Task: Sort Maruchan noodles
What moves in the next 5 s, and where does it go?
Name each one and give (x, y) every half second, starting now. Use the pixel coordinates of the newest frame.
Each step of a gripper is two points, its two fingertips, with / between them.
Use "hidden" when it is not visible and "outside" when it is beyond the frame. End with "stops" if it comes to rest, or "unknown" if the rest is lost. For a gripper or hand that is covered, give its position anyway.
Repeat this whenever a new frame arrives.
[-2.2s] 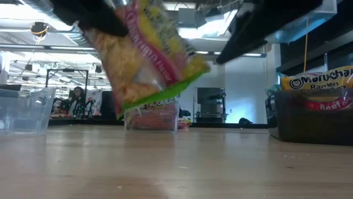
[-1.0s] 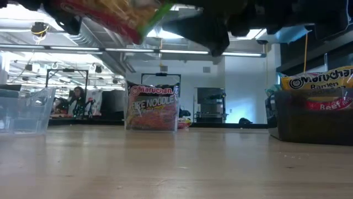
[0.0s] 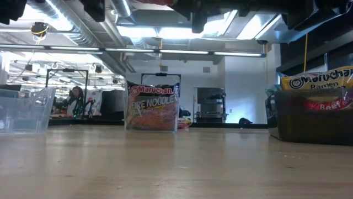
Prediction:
lime chili shrimp ramen packet: (149, 0) (139, 13) (131, 21) (129, 19) (126, 20) (51, 19) (24, 39) (25, 73) (40, 98) (34, 103) (44, 97)
clear plastic bin: (17, 111) (17, 111) (17, 111) (17, 111) (17, 111) (17, 111) (18, 111) (21, 113) (36, 114) (34, 114) (38, 114)
robot's left gripper: outside outside outside (132, 25)/outside (118, 26)/(111, 15) (51, 13)/(38, 5) (10, 46)/outside (15, 61)/(3, 60) (43, 89)/(36, 90) (15, 99)/(13, 102) (41, 89)/(31, 90)
robot's right gripper: outside (140, 5)/(143, 16) (133, 36)/(136, 44) (132, 35)/(136, 43) (130, 28)/(134, 40) (152, 9)/(151, 40) (158, 20)/(156, 47) (157, 20)/(156, 47) (160, 25)/(158, 51) stops

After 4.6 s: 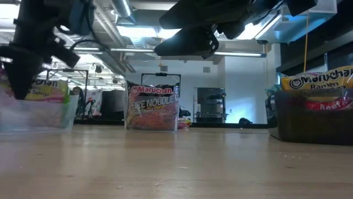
lime chili shrimp ramen packet: (32, 103) (47, 95) (58, 99) (60, 105) (62, 105) (67, 106) stops
clear plastic bin: (33, 114) (40, 114) (44, 114) (46, 113) (49, 112) (55, 111) stops
robot's left gripper: (20, 97)/(17, 99) (44, 89)/(34, 90) (55, 94)/(47, 96) (59, 98)/(50, 102) (67, 90)/(59, 96) (74, 86)/(66, 92) (74, 75)/(67, 78) outside outside outside outside
robot's right gripper: (160, 25)/(158, 51) (160, 28)/(158, 53) (157, 51)/(155, 72) (158, 53)/(155, 73) (158, 52)/(155, 73) (158, 52)/(155, 72) (158, 52)/(155, 72) (160, 48)/(156, 72) (159, 48)/(156, 72) (159, 48)/(156, 73) (163, 61)/(167, 89)

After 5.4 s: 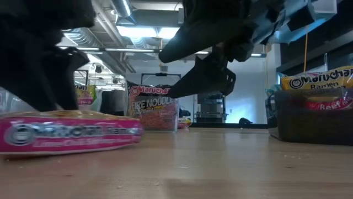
lime chili shrimp ramen packet: (65, 133) (67, 133) (73, 133) (95, 132) (100, 131) (105, 131) (105, 124) (108, 115) (112, 109) (122, 101) (123, 80)
robot's left gripper: (72, 114)/(51, 116) (11, 100)/outside outside (49, 144)/(21, 155) (53, 142)/(27, 153) (54, 142)/(27, 153) (56, 142)/(31, 152) (60, 140)/(36, 150) (65, 138)/(44, 147) (76, 131)/(53, 142) (64, 55)/(29, 32)
robot's right gripper: (159, 62)/(169, 94) (127, 91)/(144, 120) (116, 111)/(138, 136) (112, 103)/(131, 131) (118, 115)/(140, 136) (146, 108)/(162, 130) (127, 110)/(144, 138) (92, 49)/(107, 94) (105, 85)/(118, 110) (128, 99)/(133, 106) (123, 80)/(129, 84)

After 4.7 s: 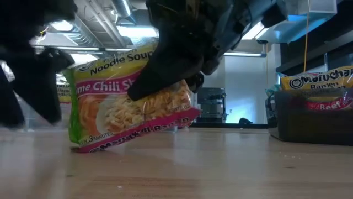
lime chili shrimp ramen packet: (129, 97) (119, 70) (117, 71) (116, 72) (114, 74) (106, 72) (76, 61) (60, 47) (55, 50) (50, 80) (53, 94)
robot's left gripper: (60, 124)/(24, 130) (71, 47)/(38, 17) (68, 47)/(28, 4) outside (115, 46)/(95, 19) (116, 82)/(103, 69) (91, 78)/(80, 71) (71, 32)/(65, 26) (59, 48)/(55, 47) (54, 78)/(50, 79) (54, 98)/(50, 97)
robot's right gripper: (132, 97)/(137, 103) (118, 70)/(124, 74) (116, 72)/(122, 76) (116, 75)/(122, 80) (115, 74)/(121, 79) (112, 81)/(120, 86) (108, 80)/(126, 87) (108, 81)/(126, 90) stops

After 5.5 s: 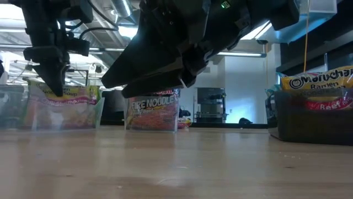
lime chili shrimp ramen packet: (174, 123) (174, 123) (174, 123) (174, 123) (174, 123) (174, 123) (174, 123) (174, 123) (177, 123) (181, 123) (184, 123)
robot's left gripper: (63, 95)/(60, 96) (61, 95)/(57, 96) (85, 61)/(84, 57) (137, 33)/(138, 21) (137, 13)/outside (120, 38)/(108, 26) (141, 48)/(139, 41) (152, 44)/(154, 50) (158, 60)/(163, 67) (163, 67)/(166, 72) (160, 65)/(162, 70)
robot's right gripper: (105, 84)/(124, 94) (104, 83)/(123, 94) (105, 85)/(124, 95) (127, 66)/(141, 76) (227, 30)/(222, 40) (256, 27)/(252, 37) (232, 78)/(241, 81) (197, 96)/(204, 100) (180, 110)/(180, 110) (191, 123)/(192, 124) (207, 117)/(207, 117)

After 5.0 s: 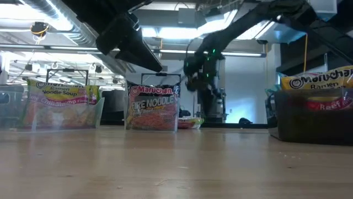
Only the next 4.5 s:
lime chili shrimp ramen packet: (184, 123) (191, 123) (198, 124) (204, 125) (210, 126) (195, 129) (181, 131) (177, 132) (157, 131) (138, 130)
clear plastic bin: (152, 113) (152, 113) (152, 113) (149, 113) (145, 113) stops
black Fire Noodle packet: (153, 106) (153, 106) (153, 106) (150, 106) (145, 106) (140, 106) stops
robot's left gripper: (160, 65)/(162, 70) (161, 67)/(163, 72) (160, 66)/(162, 71) (152, 62)/(151, 69) (148, 54)/(149, 63) (134, 76)/(125, 69) (112, 132)/(102, 137) (129, 129)/(131, 136) (114, 126)/(118, 134) (105, 97)/(109, 95)
robot's right gripper: (207, 117)/(207, 117) (177, 109)/(178, 109) (202, 121)/(202, 122) (208, 127)/(208, 127) (216, 124)/(216, 124) (203, 126)/(203, 126) (201, 103)/(201, 104) (225, 129)/(225, 129) (199, 126)/(199, 127) (202, 128)/(201, 128)

